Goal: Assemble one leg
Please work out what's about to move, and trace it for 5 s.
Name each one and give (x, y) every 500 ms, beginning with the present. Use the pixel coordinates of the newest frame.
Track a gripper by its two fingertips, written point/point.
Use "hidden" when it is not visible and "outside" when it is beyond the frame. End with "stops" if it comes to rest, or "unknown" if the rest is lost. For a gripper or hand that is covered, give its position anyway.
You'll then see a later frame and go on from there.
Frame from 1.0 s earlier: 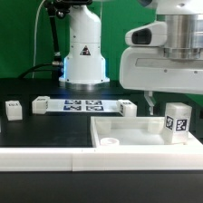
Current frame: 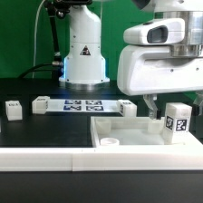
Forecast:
gripper: (159, 119)/(192, 115) (168, 118)/(183, 116) (168, 117)/(186, 118) (169, 117)/(185, 119) (171, 117)/(183, 120) (162, 115)/(192, 121) (159, 115)/(199, 116) (159, 116)/(196, 115) (160, 117)/(193, 114) (169, 116)/(185, 115) (167, 116)/(185, 116)

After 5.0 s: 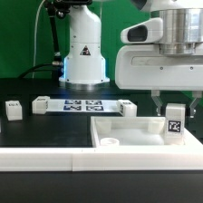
white table leg with tags: (175, 125) (175, 124) (175, 125) (176, 125) (176, 125) (176, 125) (176, 124) (173, 124) (171, 124) (166, 124) (165, 124)
white square tabletop: (140, 134) (140, 134) (140, 134) (140, 134) (140, 134) (140, 134) (140, 134) (137, 133) (136, 132) (134, 132) (133, 132)
gripper: (167, 116)/(185, 116) (169, 115)/(184, 117) (172, 114)/(184, 118) (161, 113)/(195, 118) (159, 114)/(199, 115) (159, 116)/(194, 113) (162, 116)/(187, 114) (165, 116)/(182, 115) (164, 115)/(182, 115) (158, 115)/(176, 116) (149, 114)/(185, 118)

